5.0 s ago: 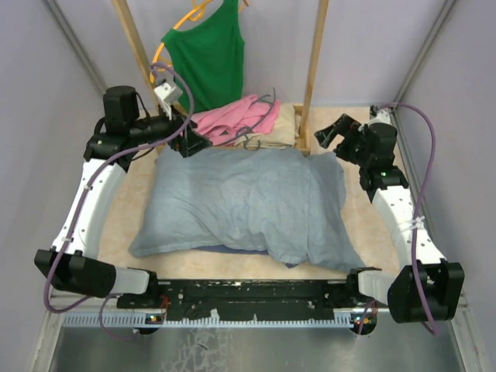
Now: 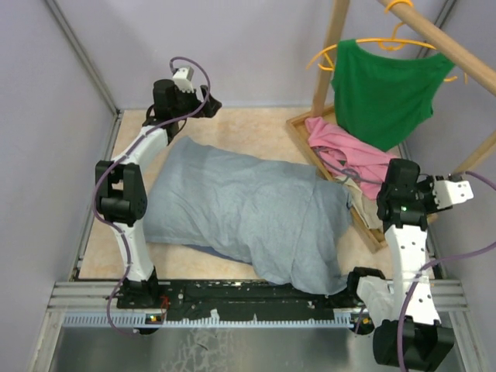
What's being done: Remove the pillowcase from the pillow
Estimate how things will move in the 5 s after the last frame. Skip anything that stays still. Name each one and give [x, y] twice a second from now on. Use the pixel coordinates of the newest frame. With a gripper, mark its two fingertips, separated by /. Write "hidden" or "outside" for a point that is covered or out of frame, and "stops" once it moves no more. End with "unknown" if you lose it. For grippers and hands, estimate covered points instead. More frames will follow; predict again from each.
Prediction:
grey-blue pillowcase: [246, 215] [246, 215] [246, 215] [236, 212] [225, 210] [215, 207] [208, 202] [210, 194] [220, 174] [225, 164] [221, 166]
wooden clothes rack: [403, 132] [408, 129] [408, 129] [408, 129] [408, 129] [408, 129] [411, 129] [421, 128] [428, 128] stops
green tank top on hanger: [384, 91] [390, 91] [390, 91] [391, 91] [392, 91] [392, 91] [400, 91] [418, 90] [431, 90] stops
pink garment: [352, 156] [360, 157] [360, 157] [362, 156] [364, 155] [367, 155] [372, 155] [384, 156] [392, 157] stops
robot's left gripper: [201, 102]/[220, 104] [197, 97]/[217, 99] [191, 95]/[211, 96] [184, 108]/[205, 105] [205, 110]/[221, 121] [211, 132]/[228, 141] [160, 171]/[186, 162] [163, 197]/[186, 184] [196, 142]/[208, 138] [207, 112]/[231, 118] [239, 146]/[260, 160]
robot's right gripper: [436, 195]/[439, 204] [409, 190]/[415, 223] [355, 197]/[372, 222] [285, 154]/[306, 169] [278, 148]/[296, 166] [288, 154]/[305, 171] [305, 146]/[320, 164] [327, 137]/[340, 157] [316, 139]/[335, 153] [311, 122]/[335, 132] [284, 166]/[291, 168]

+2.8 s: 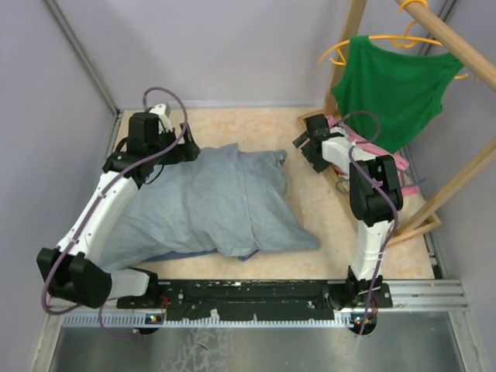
grey-blue pillowcase: [208, 205] [209, 197] [211, 188] [226, 163] [223, 165] [206, 163] [181, 157] [182, 158] [184, 159] stops
wooden clothes rack: [408, 129] [418, 128] [428, 128] stops
green tank top on hanger: [393, 91] [412, 91] [431, 90] stops
pink garment: [368, 154] [380, 155] [392, 157] stops
robot's left gripper: [174, 154]/[199, 150] [159, 197]/[183, 185] [183, 170]/[197, 164] [198, 117]/[222, 116] [251, 135]/[272, 152] [209, 151]/[232, 158] [193, 147]/[216, 150] [201, 154]/[206, 154] [198, 160]/[198, 160] [201, 161]/[201, 161] [203, 164]/[203, 164]
robot's right gripper: [300, 148]/[316, 167] [319, 140]/[333, 160] [327, 135]/[343, 152] [315, 129]/[337, 141] [275, 155]/[297, 158] [324, 184]/[326, 185] [262, 139]/[288, 138] [237, 155]/[241, 154] [293, 181]/[297, 182] [249, 137]/[276, 134] [253, 143]/[259, 144]

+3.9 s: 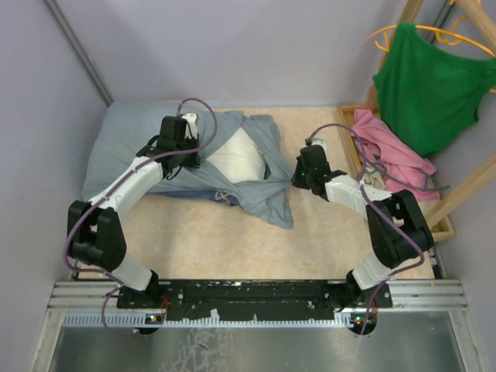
white pillow: [184, 152] [184, 152] [184, 152] [197, 152] [204, 152] stops
grey-blue pillowcase: [184, 159] [184, 159] [184, 159] [200, 160] [211, 161] stops
robot's left gripper: [197, 159]/[197, 159] [201, 161]/[201, 161] [203, 163]/[203, 163] [206, 166]/[206, 166] [236, 130]/[245, 148] [254, 178]/[268, 190] [256, 152]/[267, 172] [245, 164]/[265, 175] [251, 167]/[270, 175] [258, 172]/[258, 172] [253, 173]/[253, 173]
robot's right gripper: [293, 179]/[295, 180] [258, 146]/[284, 143] [251, 145]/[259, 145] [278, 150]/[280, 151] [274, 160]/[276, 161] [276, 162]/[279, 163] [277, 164]/[280, 164] [279, 167]/[282, 168] [279, 174]/[295, 178] [281, 169]/[304, 174] [288, 155]/[303, 159]

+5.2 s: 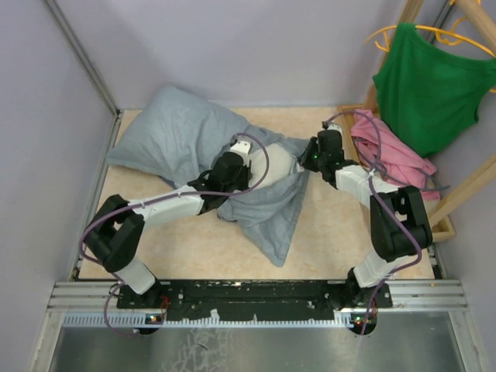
white pillow: [205, 152] [205, 150] [204, 148] [197, 149] [178, 156] [166, 160] [170, 157] [176, 153] [175, 151] [174, 150] [166, 147]
grey-blue pillowcase: [214, 164] [210, 164] [208, 162] [200, 160] [180, 164] [166, 166] [168, 163] [174, 158] [176, 158] [177, 159] [164, 160]
robot's left gripper: [249, 175]/[249, 175] [231, 168]/[231, 168] [235, 156]/[235, 156] [233, 157]/[233, 157] [215, 150]/[215, 150] [214, 148]/[214, 148] [224, 138]/[224, 138] [222, 130]/[222, 130] [206, 97]/[206, 97] [211, 124]/[211, 124] [191, 123]/[191, 123]
robot's right gripper: [301, 159]/[304, 160] [301, 179]/[303, 180] [290, 159]/[312, 165] [245, 159]/[265, 156] [227, 150]/[238, 149] [233, 147]/[245, 147] [232, 142]/[255, 134] [252, 213]/[266, 206] [264, 227]/[286, 218] [231, 97]/[254, 93] [270, 216]/[287, 213]

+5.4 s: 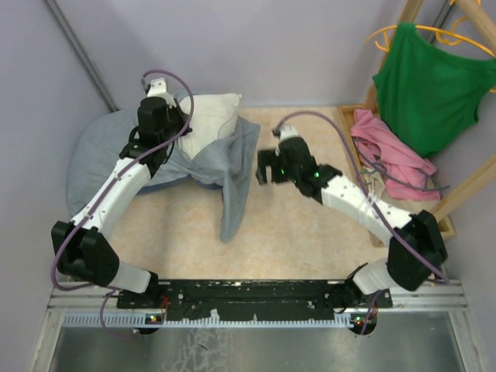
white pillow: [160, 144] [161, 151] [160, 147] [163, 140] [178, 134] [180, 144] [188, 153] [196, 162] [229, 168] [238, 173] [252, 169]
grey-blue pillowcase: [153, 160] [155, 167] [154, 163] [155, 160] [168, 157] [165, 158] [170, 162] [176, 166] [209, 175] [217, 178] [226, 175]
robot's left gripper: [187, 116]/[187, 116] [193, 127]/[193, 127] [182, 116]/[182, 116] [190, 111]/[190, 111] [202, 101]/[202, 101] [208, 129]/[208, 129] [228, 155]/[228, 155] [235, 161]/[251, 165] [245, 120]/[264, 131] [234, 129]/[248, 131] [189, 123]/[189, 123]
robot's right gripper: [258, 173]/[280, 169] [210, 161]/[227, 154] [254, 240]/[270, 227] [238, 131]/[249, 143] [234, 122]/[237, 135] [238, 126]/[238, 140] [230, 144]/[242, 154] [256, 162]/[257, 164] [283, 166]/[286, 167] [291, 179]/[294, 180] [313, 168]/[316, 170]

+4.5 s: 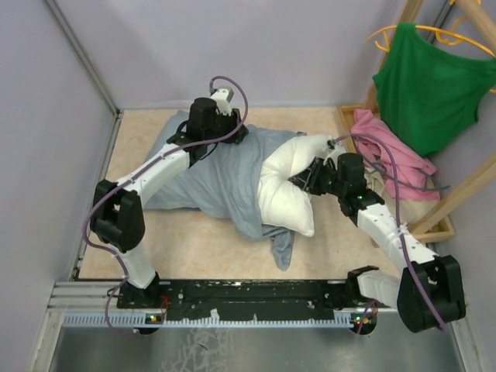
white pillow: [239, 174] [253, 169] [255, 168] [256, 166] [255, 164] [247, 164] [250, 163] [257, 161] [260, 158] [266, 154] [282, 129]
grey-blue pillowcase: [217, 178] [227, 175] [227, 175] [222, 177] [217, 179] [214, 180] [212, 181] [214, 179] [223, 173] [225, 171] [238, 156]
robot's left gripper: [236, 129]/[246, 130] [185, 122]/[185, 122] [231, 140]/[252, 145] [222, 156]/[222, 156] [167, 152]/[190, 147] [207, 110]/[232, 112] [239, 124]/[244, 125] [179, 118]/[202, 114] [149, 130]/[168, 119] [187, 174]/[190, 173] [159, 162]/[163, 160]
robot's right gripper: [292, 179]/[295, 180] [313, 167]/[316, 169] [312, 164]/[315, 166] [311, 166]/[314, 168] [313, 161]/[315, 164] [294, 163]/[297, 165] [297, 163]/[300, 165] [316, 160]/[318, 162] [317, 152]/[319, 155] [316, 144]/[318, 147] [344, 98]/[345, 101]

